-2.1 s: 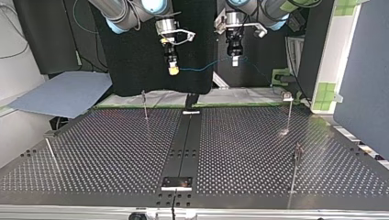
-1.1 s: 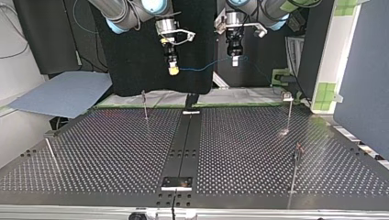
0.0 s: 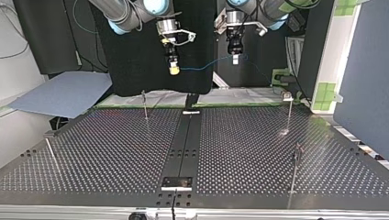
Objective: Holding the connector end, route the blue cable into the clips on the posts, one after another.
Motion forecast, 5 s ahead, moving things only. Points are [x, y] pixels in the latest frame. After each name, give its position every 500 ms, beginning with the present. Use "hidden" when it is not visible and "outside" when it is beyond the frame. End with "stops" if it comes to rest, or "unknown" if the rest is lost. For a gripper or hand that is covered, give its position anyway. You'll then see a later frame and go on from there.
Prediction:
blue cable: [233, 57] [234, 53] [235, 56] [237, 60] [243, 72] [253, 87] [264, 100] [273, 108] [279, 117] [283, 124] [283, 130]
robot's left gripper: [234, 62] [235, 58] [234, 60] [239, 64] [247, 75] [259, 96] [285, 109] [294, 115] [305, 122] [313, 129] [317, 136]
robot's right gripper: [175, 69] [173, 61] [175, 64] [182, 77] [184, 87] [188, 93] [197, 104] [212, 110] [223, 118] [224, 124] [220, 129]

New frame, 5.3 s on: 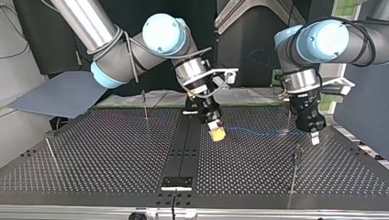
blue cable: [283, 133] [286, 138] [289, 143] [288, 143] [288, 146] [288, 150] [287, 152] [286, 153] [286, 154] [286, 154] [284, 148]
robot's left gripper: [314, 140] [316, 147] [320, 152] [321, 157] [325, 166] [323, 168] [318, 170] [316, 171] [314, 167] [312, 159] [303, 137]
robot's right gripper: [219, 131] [225, 134] [225, 139] [221, 141] [218, 144] [213, 147] [212, 151] [211, 156] stops

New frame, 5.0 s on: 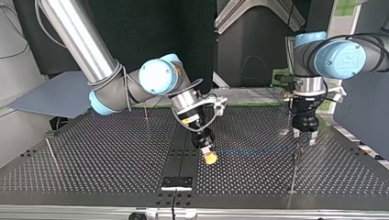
robot's left gripper: [303, 137] [304, 127] [313, 128] [307, 122] [308, 131] [301, 131] [300, 130] [296, 131] [286, 138] [272, 139] [273, 153]

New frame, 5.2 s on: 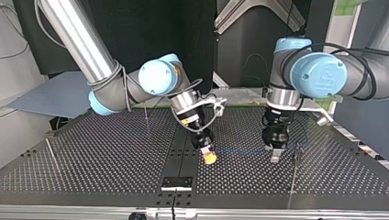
blue cable: [284, 148] [284, 149] [284, 149] [284, 149] [284, 148] [283, 147] [280, 146] [278, 144] [274, 141] stops
robot's left gripper: [271, 153] [273, 157] [273, 158] [275, 157] [271, 156] [254, 148] [236, 139] [224, 131] [214, 119] [197, 103] [197, 98]
robot's right gripper: [211, 154] [211, 154] [211, 155] [211, 154] [208, 152] [203, 140] [193, 133] [182, 123] [173, 116] [168, 105] [162, 96]

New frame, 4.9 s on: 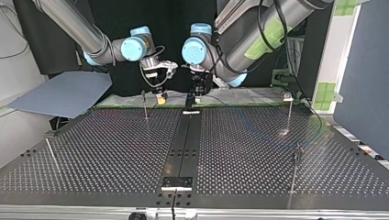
blue cable: [274, 143] [272, 140] [270, 137] [268, 135] [265, 134] [261, 134] [258, 137] [254, 135] [250, 132] [247, 134] [244, 142]
robot's left gripper: [197, 99] [194, 92] [189, 85] [183, 76] [179, 70] [173, 67] [168, 74] [160, 80] [155, 81] [151, 79] [151, 83]
robot's right gripper: [163, 98] [160, 87] [157, 83] [153, 77] [145, 74] [138, 73] [133, 74] [134, 77] [132, 77] [132, 79] [126, 80]

